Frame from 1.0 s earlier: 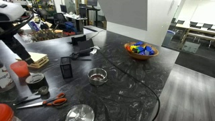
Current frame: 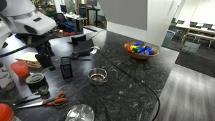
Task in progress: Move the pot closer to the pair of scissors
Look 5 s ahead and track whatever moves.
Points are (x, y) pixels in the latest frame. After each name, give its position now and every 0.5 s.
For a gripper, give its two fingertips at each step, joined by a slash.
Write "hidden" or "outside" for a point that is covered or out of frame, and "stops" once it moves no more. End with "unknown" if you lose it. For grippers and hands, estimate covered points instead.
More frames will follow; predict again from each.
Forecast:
small steel pot: (97, 77) (97, 77) (97, 77) (97, 77) (97, 77) (97, 77) (98, 77) (100, 78) (97, 76) (92, 73) (84, 71)
gripper: (54, 69)/(52, 57) (59, 69)/(60, 56) (65, 74)/(69, 61) (77, 79)/(85, 68) (82, 80)/(93, 72) (84, 83)/(96, 77) (87, 83)/(94, 80) (91, 82)/(92, 82) (92, 78)/(92, 78) (82, 79)/(83, 78) (74, 79)/(75, 78)

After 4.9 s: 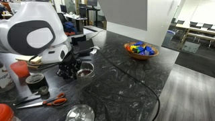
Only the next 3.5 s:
small steel pot: (85, 71) (78, 72) (75, 73) (72, 81) stops
gripper: (75, 79)/(76, 78) (70, 81)/(70, 81) (71, 83)/(71, 82) (67, 91)/(68, 90) (69, 89)/(69, 88) (69, 90)/(70, 84) (69, 91)/(70, 81) (67, 82)/(69, 68)

